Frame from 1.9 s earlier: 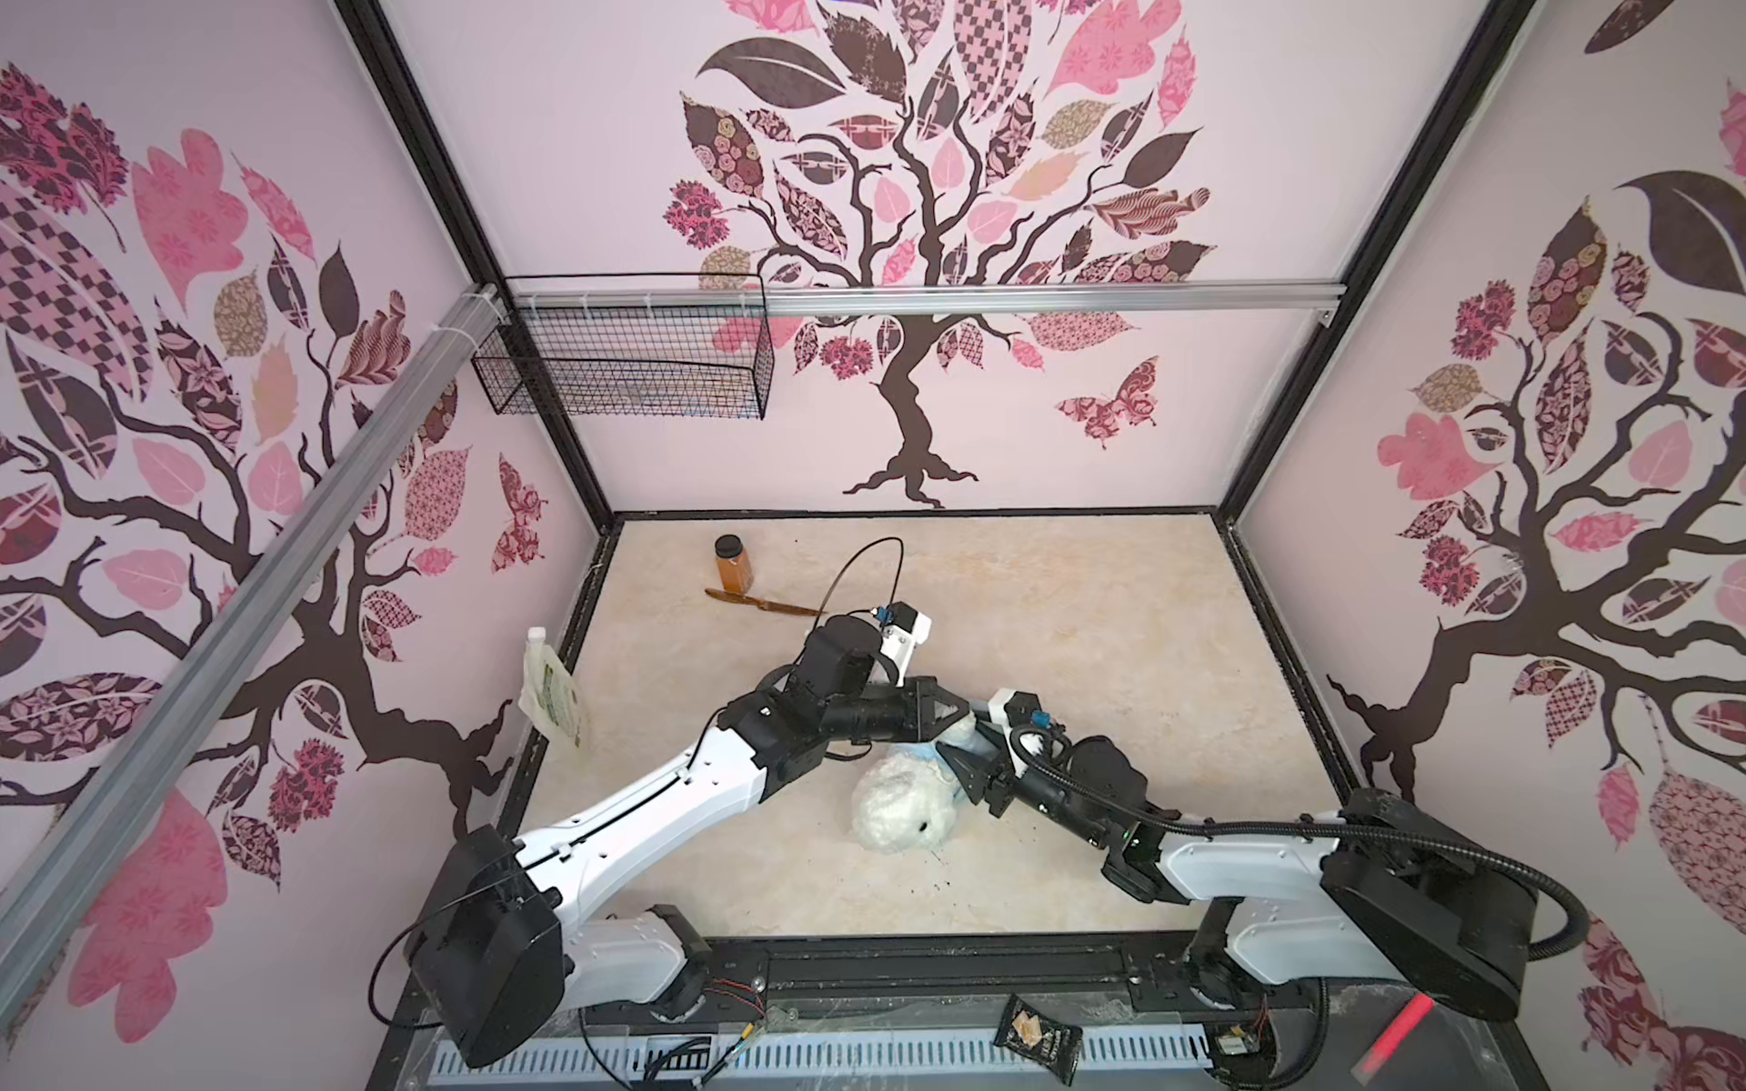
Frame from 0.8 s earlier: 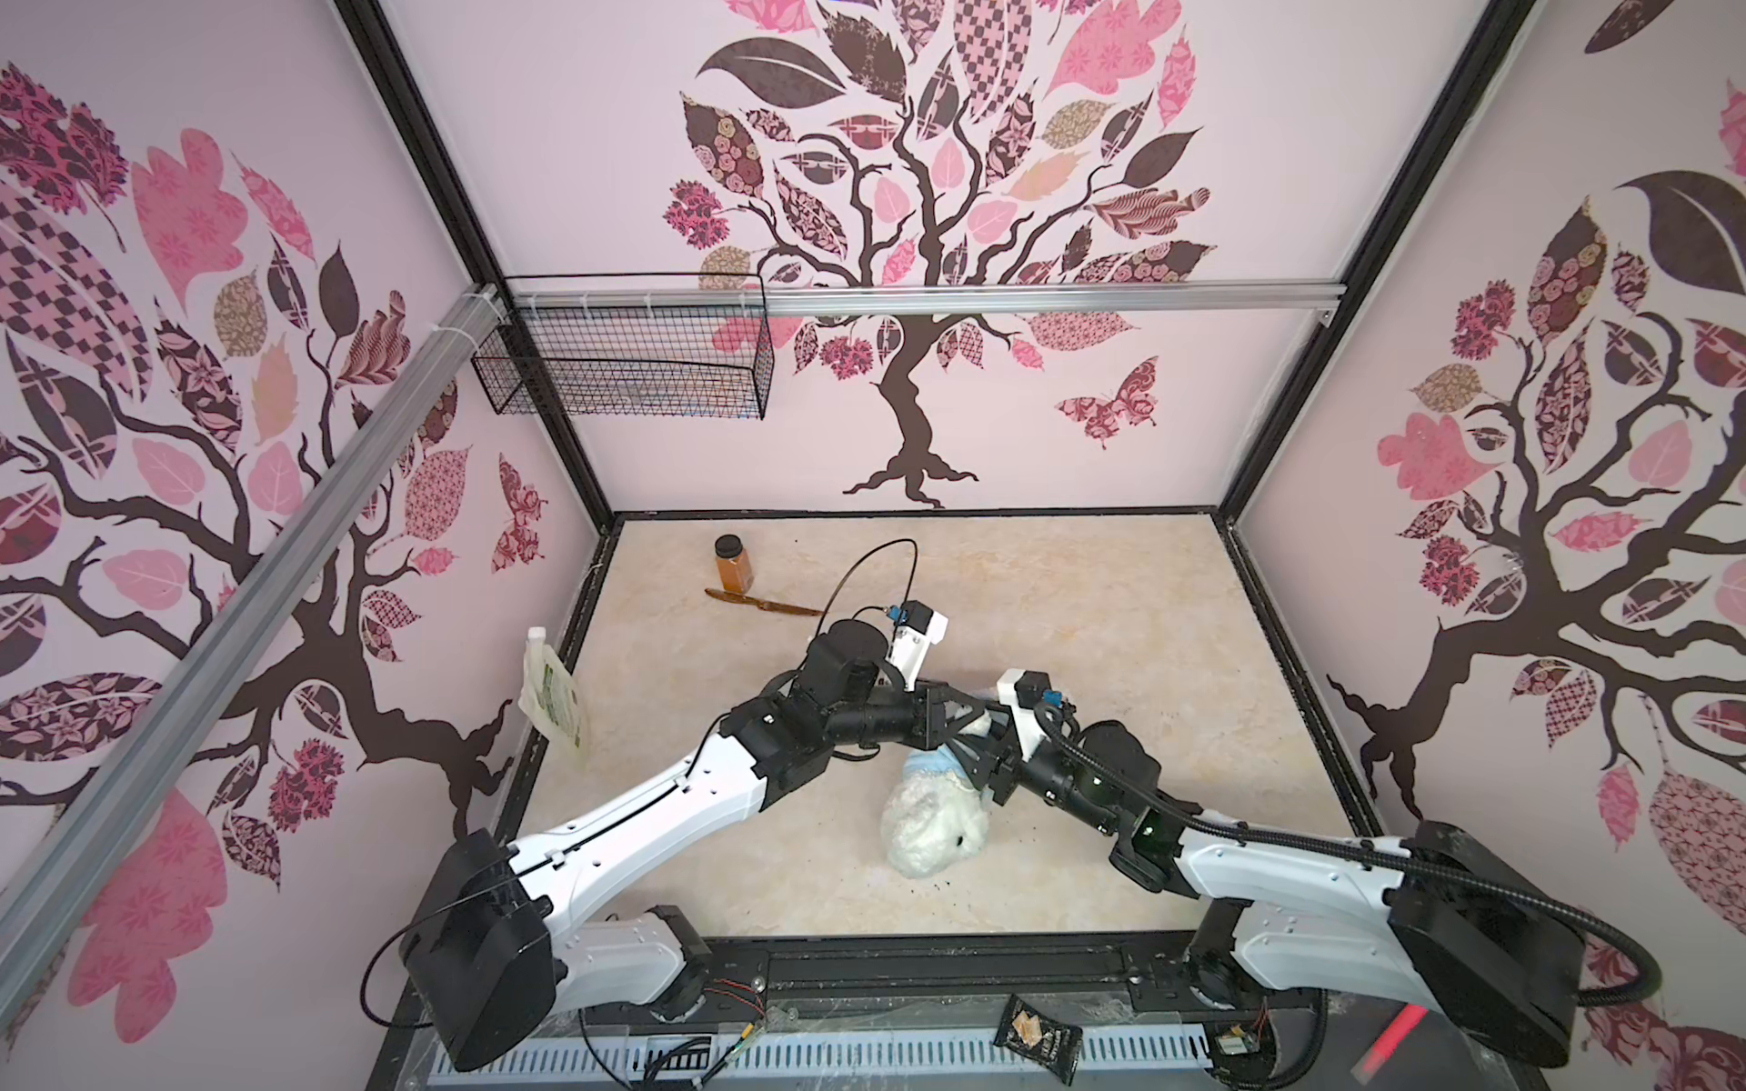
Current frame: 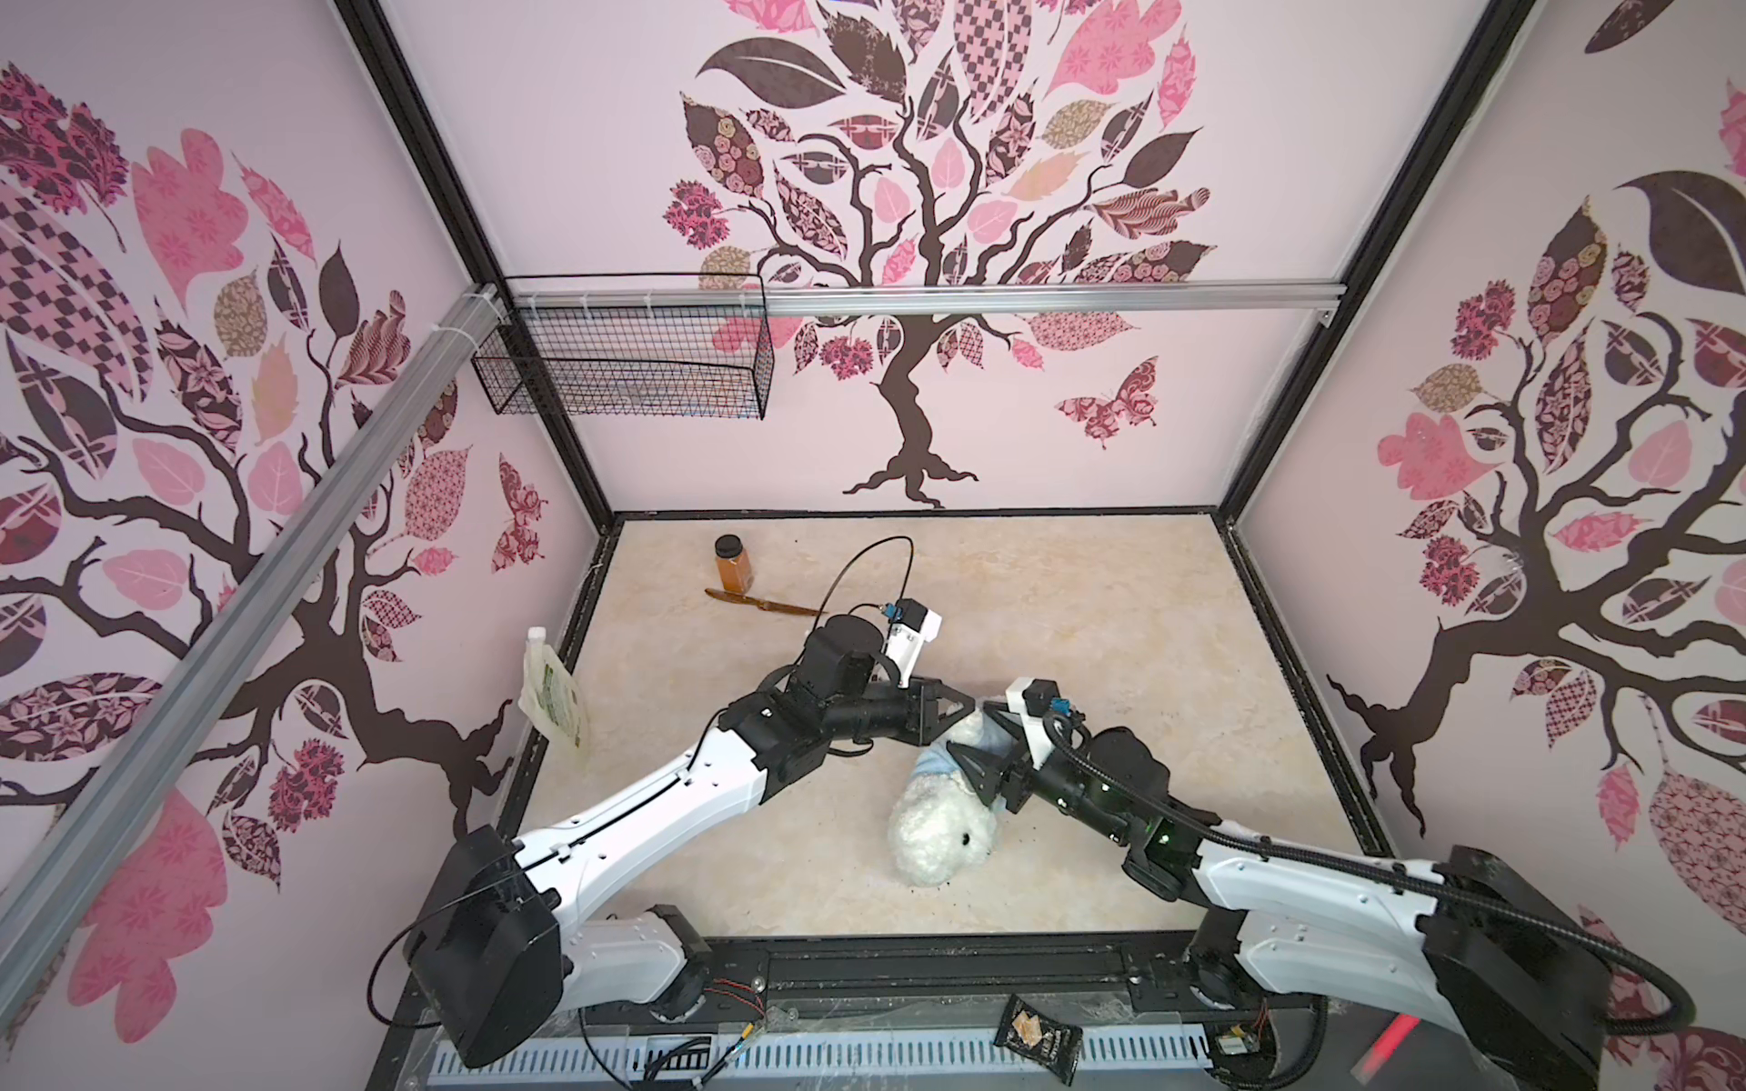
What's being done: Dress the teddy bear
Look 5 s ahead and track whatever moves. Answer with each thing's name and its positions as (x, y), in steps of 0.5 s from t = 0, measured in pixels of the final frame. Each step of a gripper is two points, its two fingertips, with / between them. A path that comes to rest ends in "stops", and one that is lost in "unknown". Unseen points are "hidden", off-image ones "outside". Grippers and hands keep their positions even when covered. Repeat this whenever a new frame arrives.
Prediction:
white teddy bear: (952, 783) (949, 734) (960, 760) (974, 780) (979, 784) (985, 782) (982, 769) (980, 768) (952, 745) (923, 722) (909, 696)
light blue teddy hoodie: (960, 756) (947, 715) (969, 743) (988, 769) (991, 779) (995, 779) (990, 764) (988, 761) (960, 729) (932, 696) (915, 669)
robot's left gripper: (970, 704)/(971, 704) (953, 667)/(955, 668) (979, 714)/(984, 721) (947, 708)/(987, 743) (897, 772)/(951, 821) (911, 797)/(939, 836) (924, 807)/(930, 813) (926, 809)/(932, 814) (919, 803)/(924, 808) (892, 770)/(898, 772) (865, 713)/(869, 710)
robot's right gripper: (949, 742)/(985, 706) (990, 718)/(1032, 688) (1070, 653)/(1125, 652) (1021, 688)/(1054, 678) (1011, 756)/(1038, 750) (1020, 762)/(1049, 758) (1030, 754)/(1044, 755) (1030, 746)/(1035, 747) (1041, 725)/(1042, 725) (1023, 705)/(1037, 702) (1002, 700)/(1028, 679)

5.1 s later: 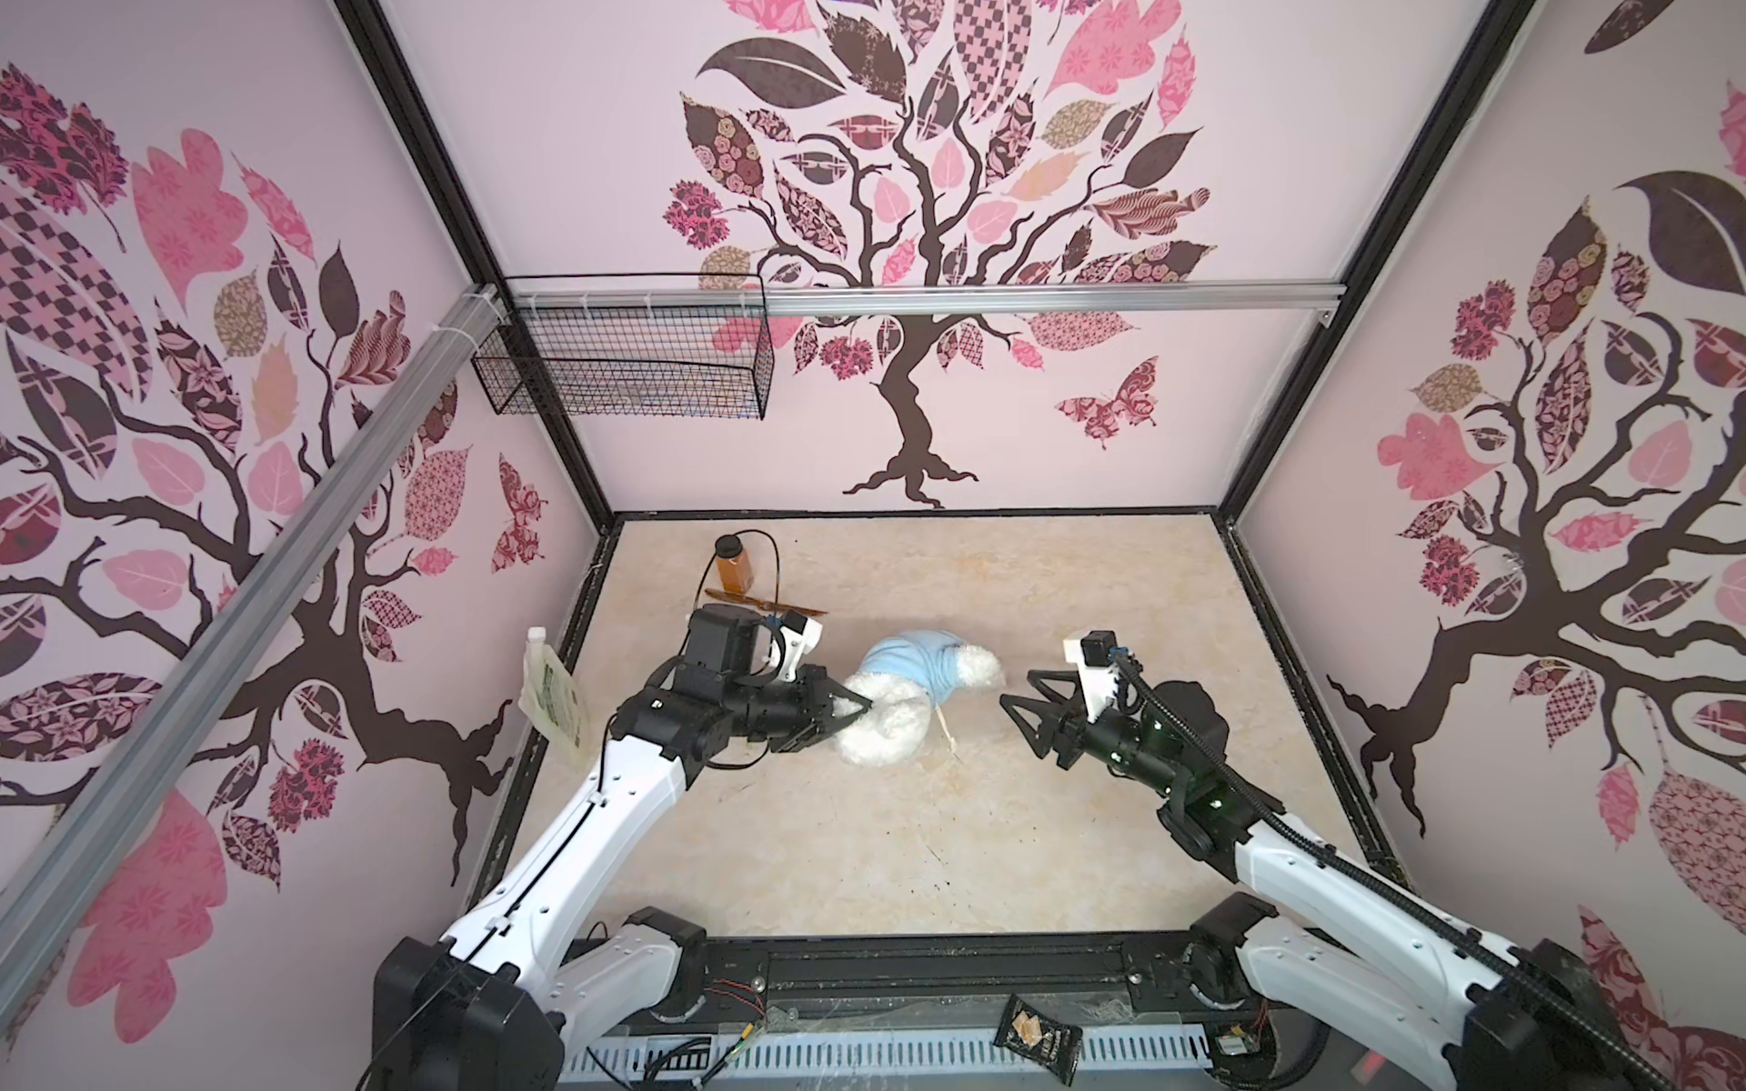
white teddy bear: (908, 693) (925, 726) (949, 739) (952, 735) (950, 734) (940, 729) (930, 745) (958, 758) (960, 758) (955, 745) (949, 734)
light blue teddy hoodie: (914, 666) (933, 698) (955, 712) (955, 710) (953, 709) (955, 712) (946, 749) (955, 756) (952, 753) (947, 734) (941, 723)
robot's left gripper: (866, 712)/(871, 710) (888, 743)/(893, 741) (834, 662)/(884, 692) (908, 744)/(925, 829) (910, 753)/(922, 819) (884, 717)/(886, 720) (873, 694)/(875, 695) (839, 645)/(873, 654) (874, 689)/(913, 692) (900, 686)/(936, 686) (781, 618)/(836, 622)
robot's right gripper: (1000, 700)/(1026, 677) (973, 705)/(982, 695) (990, 713)/(991, 713) (986, 715)/(987, 715) (983, 712)/(984, 713) (984, 703)/(985, 703) (968, 738)/(969, 738) (993, 713)/(1005, 718) (1010, 735)/(1036, 735) (992, 762)/(1006, 761) (1031, 682)/(1080, 674)

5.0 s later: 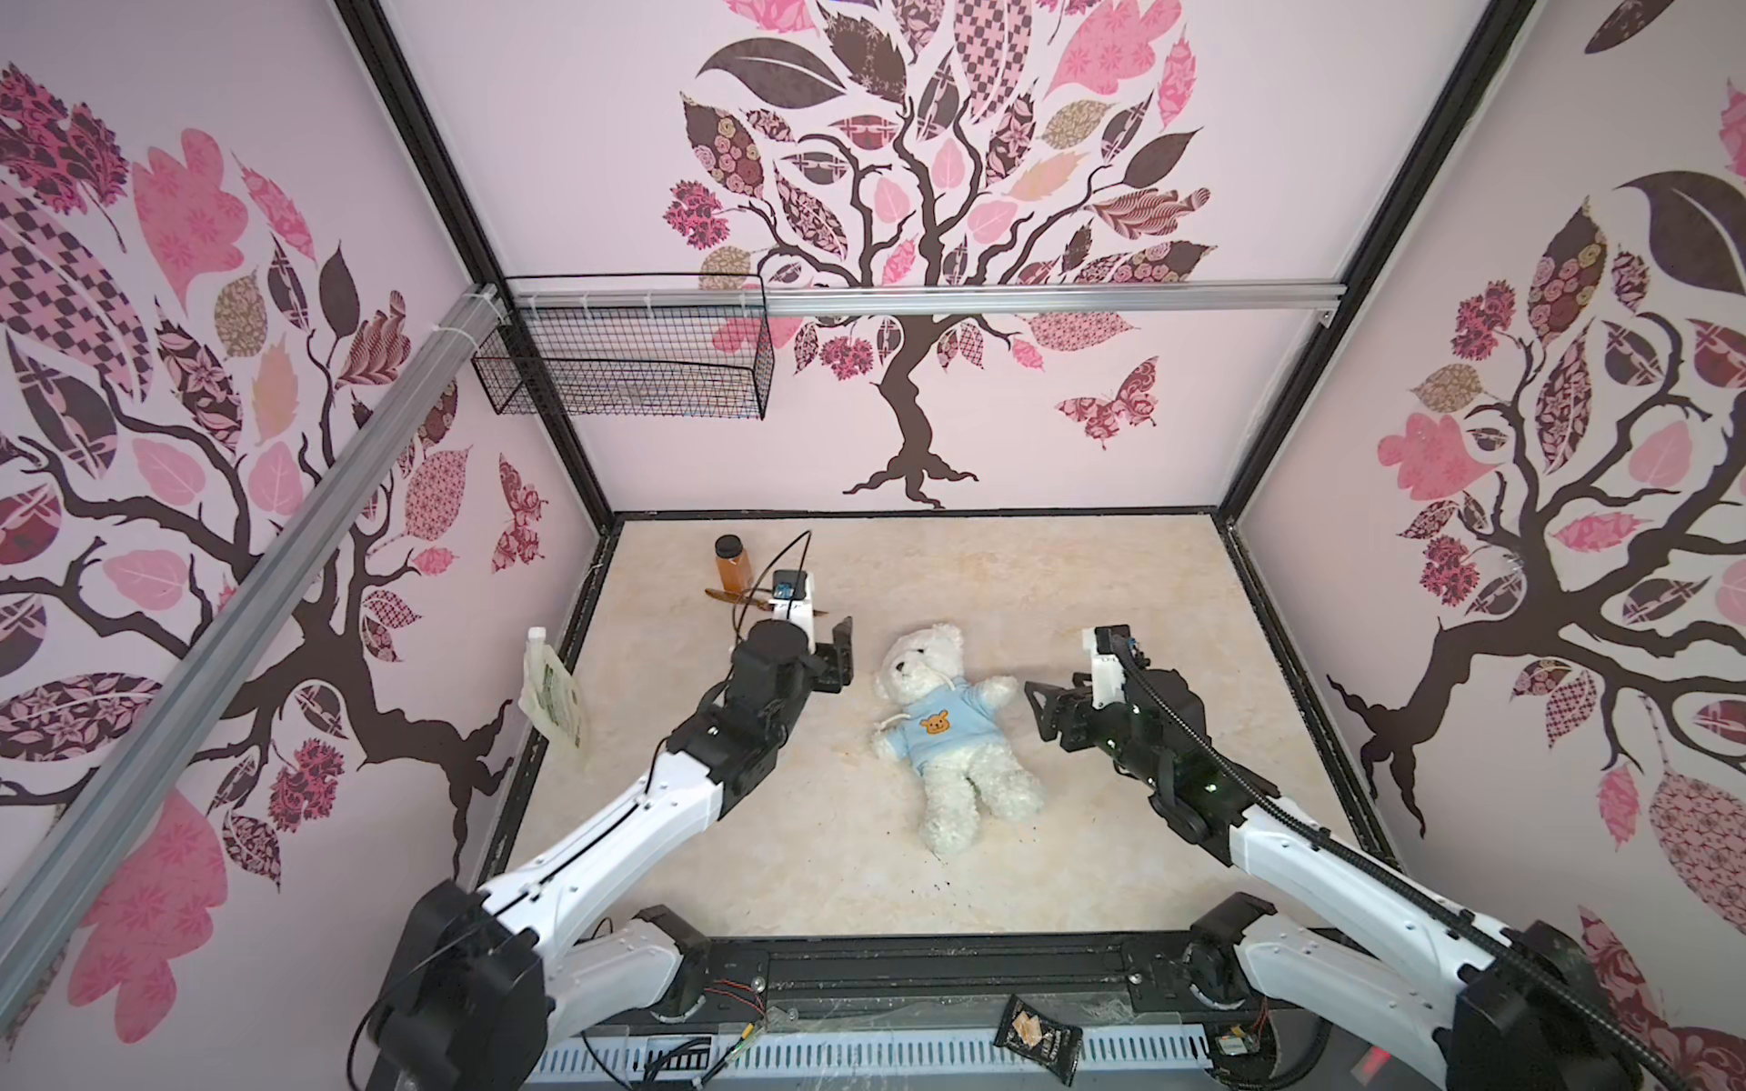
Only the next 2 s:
robot's left gripper: (795, 617)/(848, 621) (675, 651)/(745, 648) stops
robot's right gripper: (1026, 686)/(1073, 678) (1120, 667)/(1191, 678) (1120, 651)/(1188, 659) stops

